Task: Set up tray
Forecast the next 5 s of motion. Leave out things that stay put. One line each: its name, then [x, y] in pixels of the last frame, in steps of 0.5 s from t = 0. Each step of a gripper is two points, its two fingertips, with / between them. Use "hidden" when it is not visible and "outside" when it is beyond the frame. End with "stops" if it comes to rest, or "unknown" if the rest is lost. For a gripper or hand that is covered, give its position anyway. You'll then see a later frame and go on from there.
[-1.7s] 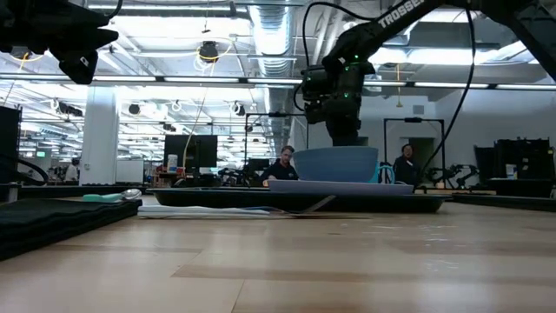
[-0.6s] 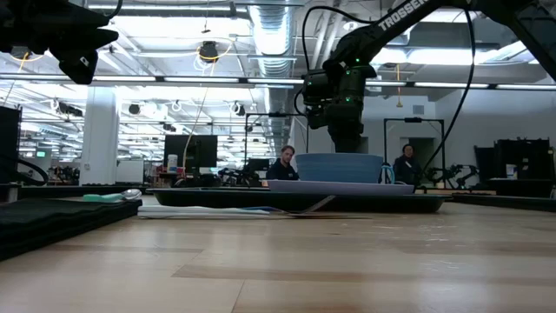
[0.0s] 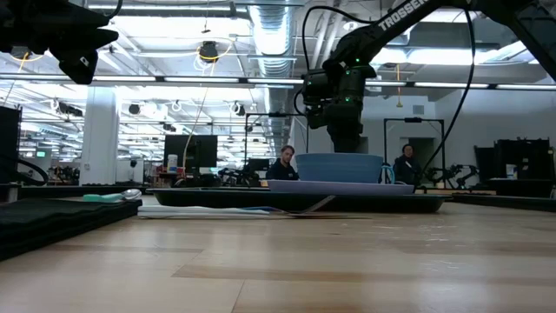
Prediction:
robot's left gripper: [114, 29]/[106, 18] [114, 29]/[106, 18] [113, 34]/[105, 23] [101, 51]/[90, 39] [109, 72]/[97, 61] [93, 70]/[74, 55] [39, 41]/[9, 11] outside outside outside outside
robot's right gripper: [338, 167]/[339, 169] [330, 150]/[331, 154] [336, 110]/[337, 115] [342, 88]/[340, 96] [340, 53]/[337, 60] [368, 68]/[365, 76] [363, 84]/[358, 90] [372, 75]/[365, 83] [381, 69]/[372, 78] [383, 71]/[374, 80] [388, 92]/[384, 103]

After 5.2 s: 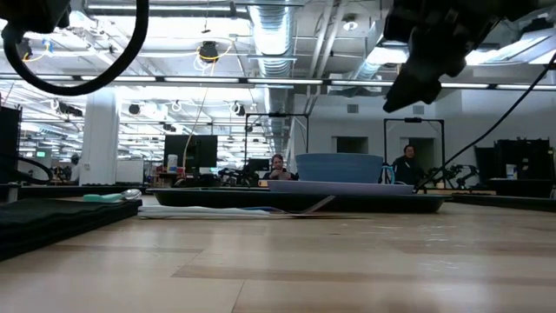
black cloth napkin: [45, 222] [45, 222] [45, 222] [42, 223] [47, 223] [45, 217] [45, 214] [45, 211] [46, 211] [52, 184] [84, 132]
robot's left gripper: outside outside outside outside outside outside outside outside outside outside [14, 46]/[14, 46]

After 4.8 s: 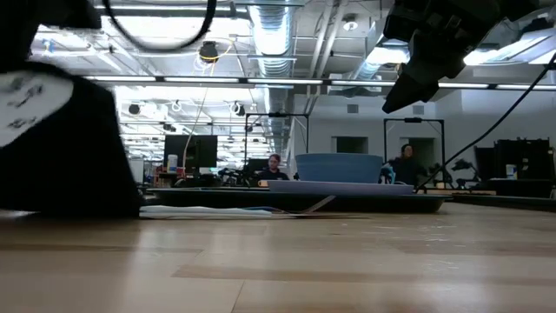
black cloth napkin: [59, 146] [122, 111] [185, 75] [224, 60] [230, 76] [232, 101] [230, 137] [230, 160] [233, 163] [224, 173] [218, 180]
robot's left gripper: outside outside [183, 29]/[183, 28] outside [210, 21]/[210, 21] [219, 77]/[219, 77] [225, 112]/[225, 113] [229, 140]/[229, 140] [236, 139]/[236, 139] [216, 171]/[216, 171] [218, 183]/[218, 183]

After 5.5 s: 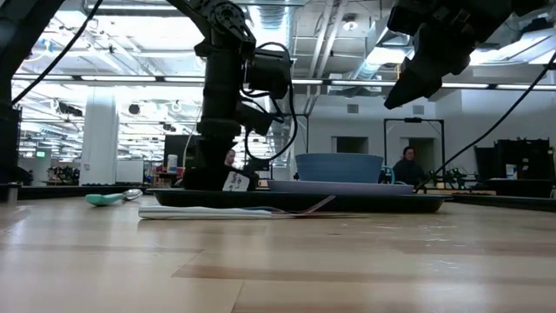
robot's left gripper: [218, 183]/[217, 184] [217, 184]/[216, 184] [207, 183]/[205, 184] [197, 180]/[192, 182] [194, 131]/[191, 127] [198, 34]/[198, 23] [142, 105]/[147, 101] [191, 102]/[188, 88] [249, 145]/[243, 142] [263, 182]/[263, 183] [267, 181]/[266, 181]
robot's right gripper: [393, 97]/[388, 106] [393, 97]/[388, 106] [393, 97]/[388, 105] [393, 97]/[388, 105] [393, 97]/[388, 105] [393, 97]/[388, 105] [391, 95]/[386, 103] [388, 92]/[384, 101] [392, 97]/[388, 105] [401, 106]/[396, 113] [402, 107]/[396, 114]

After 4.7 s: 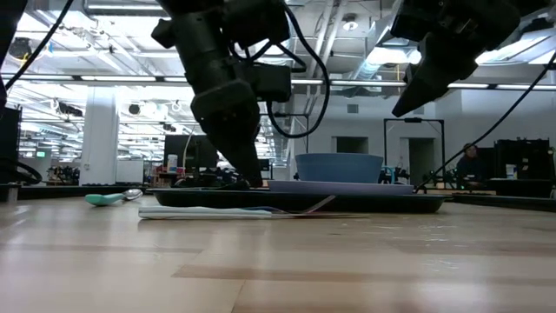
metal fork: [259, 209] [259, 209] [259, 209] [259, 209] [259, 209] [259, 209] [259, 208] [259, 208] [246, 167] [215, 126] [197, 129]
robot's left gripper: [264, 182]/[264, 183] [267, 185]/[266, 186] [264, 202]/[262, 207] [265, 210]/[263, 214] [263, 213]/[261, 215] [264, 214]/[264, 215] [265, 213]/[265, 213] [266, 211]/[266, 211] [263, 162]/[264, 162] [229, 118]/[229, 118] [208, 131]/[208, 131]

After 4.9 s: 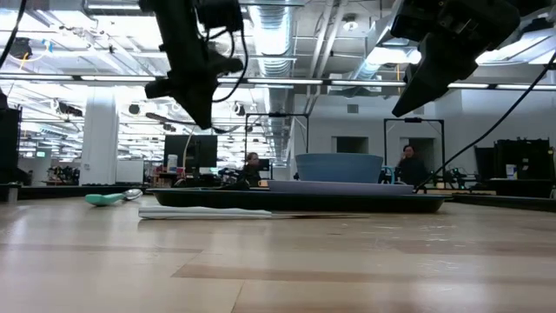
metal fork: [195, 124] [205, 146] [206, 169] [206, 175] [204, 177] [205, 178] [203, 181] [207, 190] [207, 190] hidden hidden
robot's left gripper: [209, 128]/[210, 128] [218, 148]/[219, 148] [212, 176]/[212, 176] [213, 175]/[213, 175] [211, 180]/[212, 180] [213, 180]/[214, 180] [211, 185]/[211, 185] [213, 200]/[214, 200] [214, 200]/[214, 200] [213, 201]/[214, 201] [208, 201]/[217, 201]
robot's right gripper: [401, 107]/[396, 114] [407, 119]/[402, 124] [411, 124]/[406, 129] stops

